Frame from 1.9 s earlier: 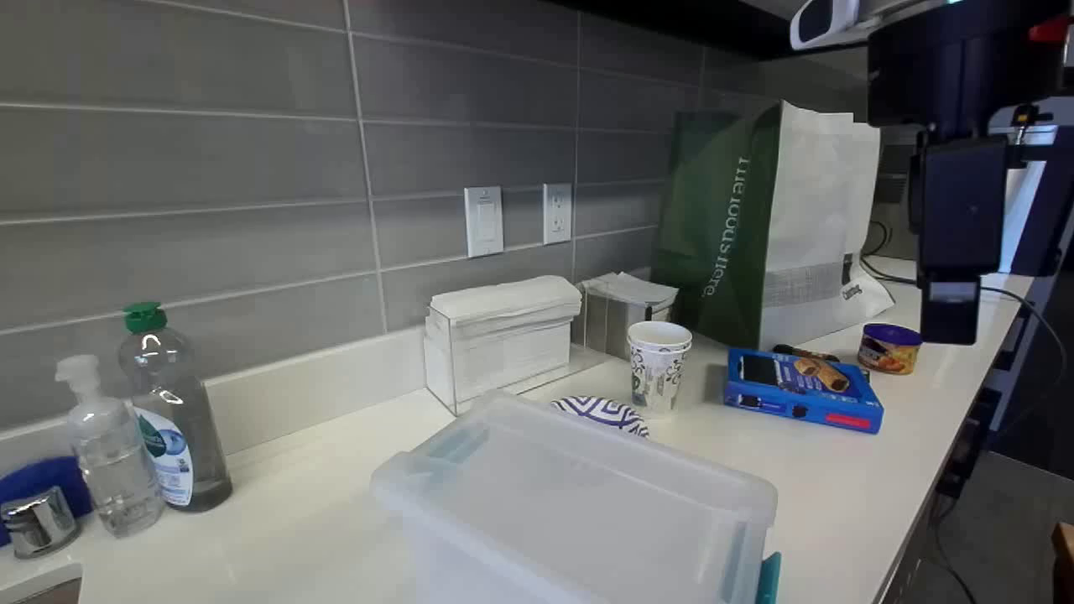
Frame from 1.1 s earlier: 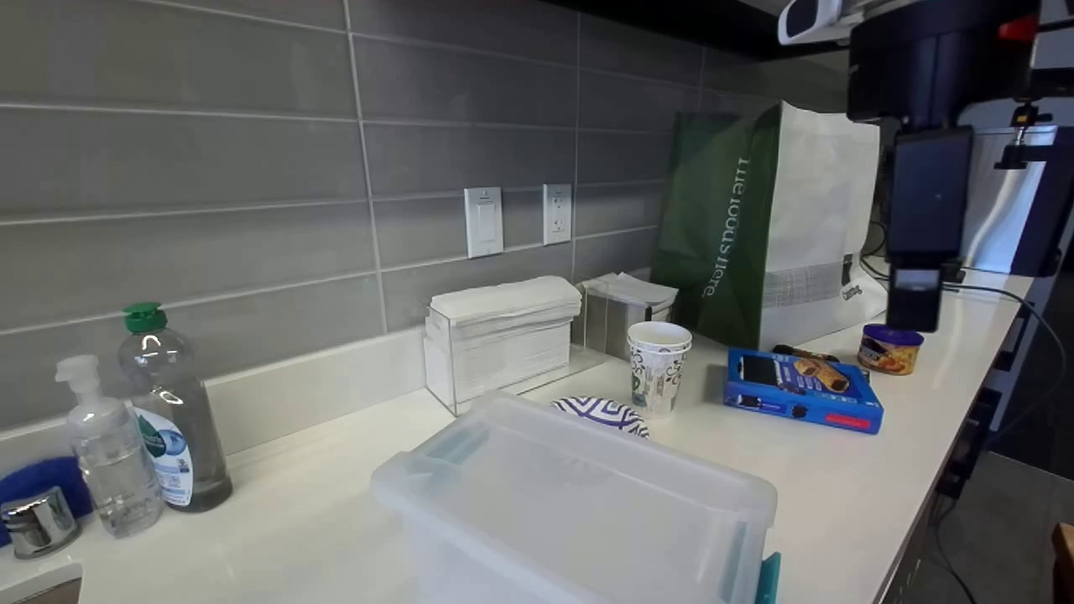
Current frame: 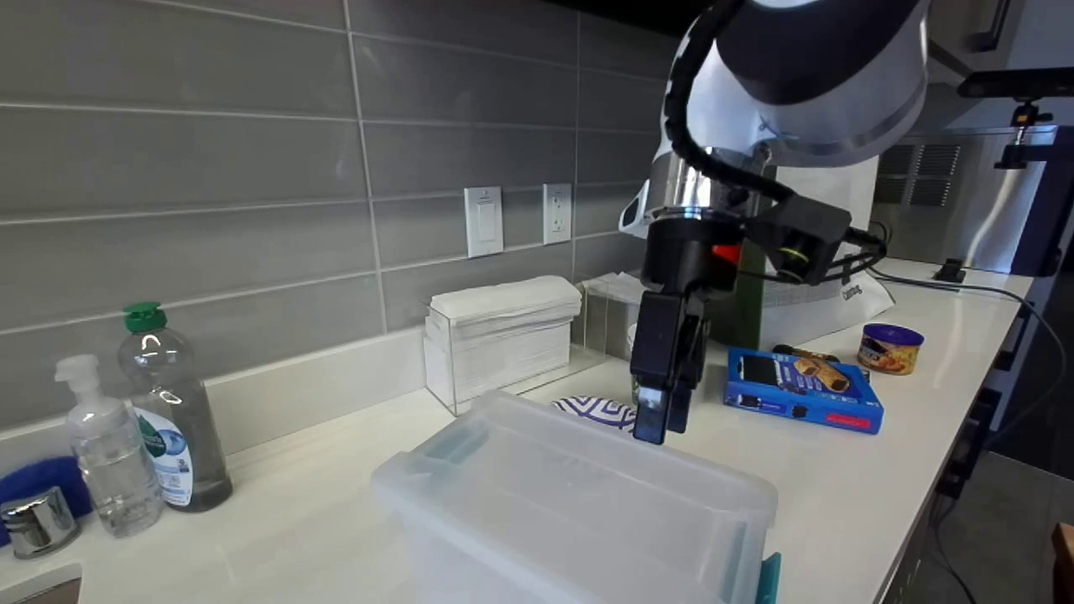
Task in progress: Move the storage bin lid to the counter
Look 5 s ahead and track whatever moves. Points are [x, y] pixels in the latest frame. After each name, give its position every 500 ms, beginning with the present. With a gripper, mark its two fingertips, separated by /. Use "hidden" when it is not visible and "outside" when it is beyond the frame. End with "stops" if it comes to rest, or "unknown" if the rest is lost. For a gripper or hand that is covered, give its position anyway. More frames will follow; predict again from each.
translucent plastic bin lid: [579, 507] [577, 512] [577, 512] [576, 512] [574, 511] [560, 502] [559, 500] [565, 494] [577, 489] [588, 484] [597, 488]
clear storage bin with teal latches: [579, 547] [577, 552] [577, 552] [576, 552] [574, 551] [563, 544] [562, 542] [568, 536] [578, 531] [589, 526] [595, 529]
gripper: [671, 431]/[650, 442] [659, 463]/[647, 470] [650, 457]/[638, 461] [642, 466]/[628, 466] [625, 459]/[613, 455] [608, 443]/[601, 439] [607, 442]/[600, 438] [609, 432]/[603, 429] [620, 418]/[616, 416] [627, 417]/[623, 416] [629, 417]/[626, 417]

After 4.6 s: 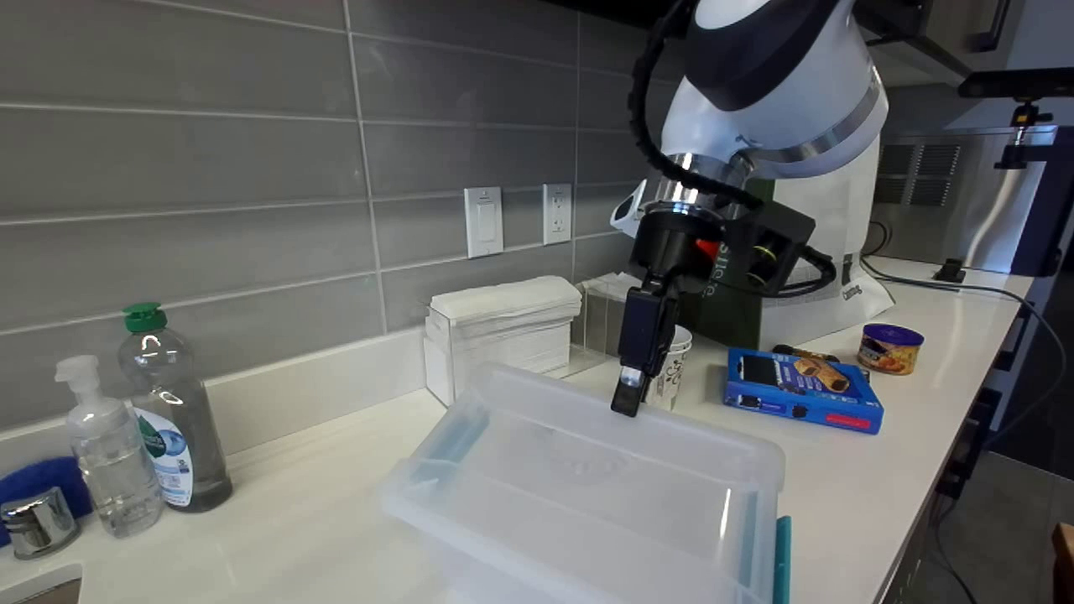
translucent plastic bin lid: [591, 483] [598, 489] [606, 494] [613, 498] [612, 494] [611, 482] [607, 440] [576, 384] [545, 328] [499, 304] [427, 346]
gripper: [628, 417]/[624, 416] [630, 417]/[626, 417] [637, 419]/[633, 420] [648, 431]/[646, 432] [647, 426]/[646, 427] [648, 414]/[646, 415] [644, 375]/[642, 374] [656, 327]/[652, 323] [645, 279]/[636, 271] [551, 309]/[539, 299] [486, 356]/[473, 347]

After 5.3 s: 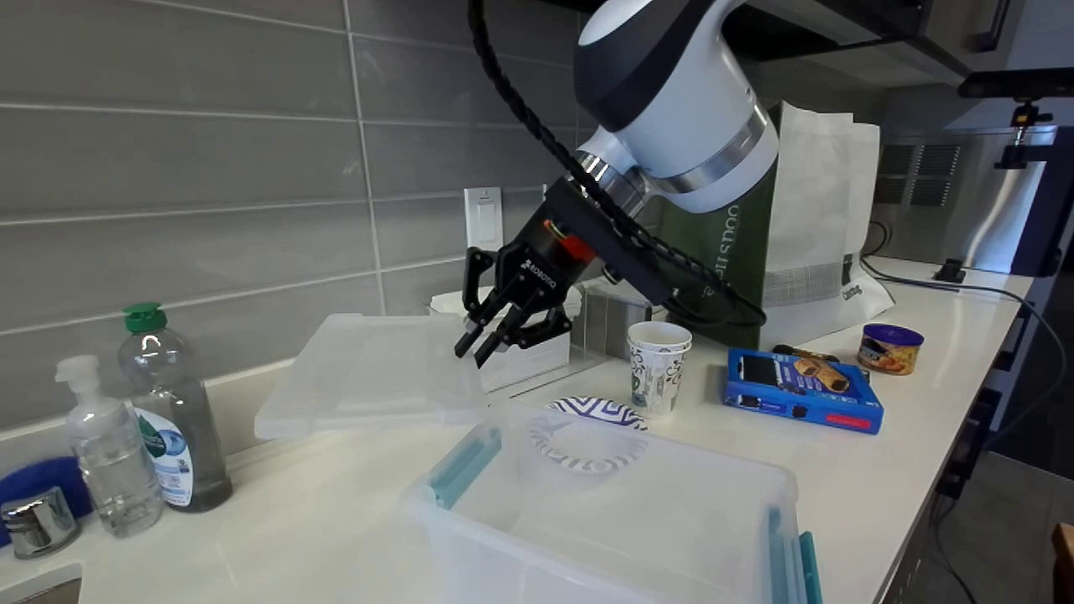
translucent plastic bin lid: [379, 374] [365, 369] [348, 379] [337, 399] [339, 413] [345, 426] [337, 453] [344, 467] [350, 480] [356, 492] [359, 498]
gripper: [472, 364]/[459, 356] [469, 362]/[456, 354] [451, 366]/[437, 356] [443, 405]/[430, 396] [442, 410]/[429, 401] [444, 417]/[431, 409] [436, 435]/[423, 427] [435, 444]/[422, 437] [447, 467]/[434, 460] [454, 468]/[427, 457] [453, 438]/[386, 409]

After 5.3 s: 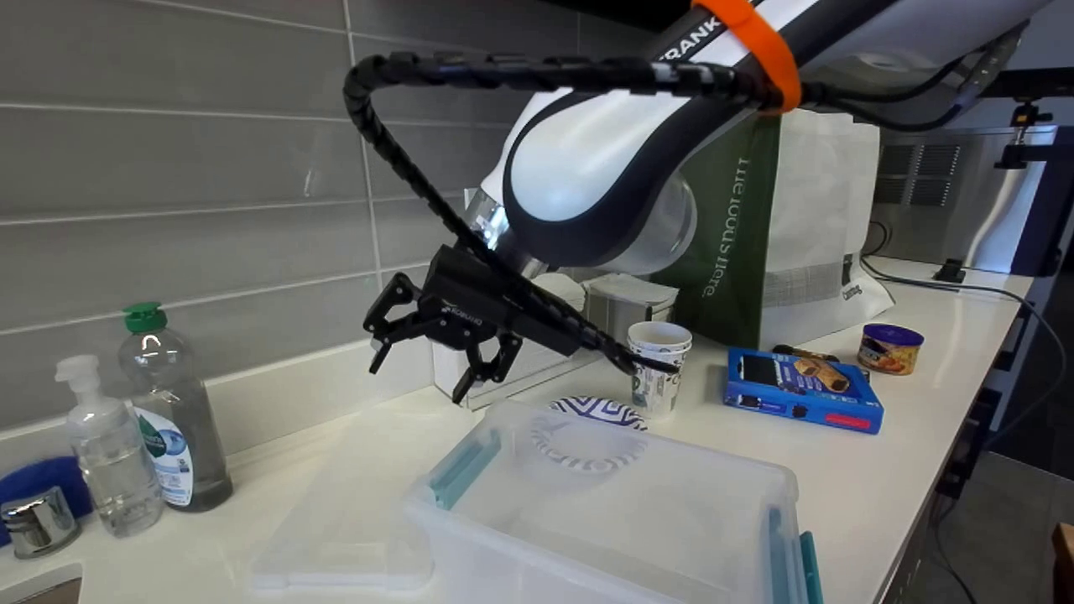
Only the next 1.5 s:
gripper: [451, 397]/[375, 370] [504, 351]/[429, 344] [594, 316]/[539, 333] [604, 241]/[565, 276]

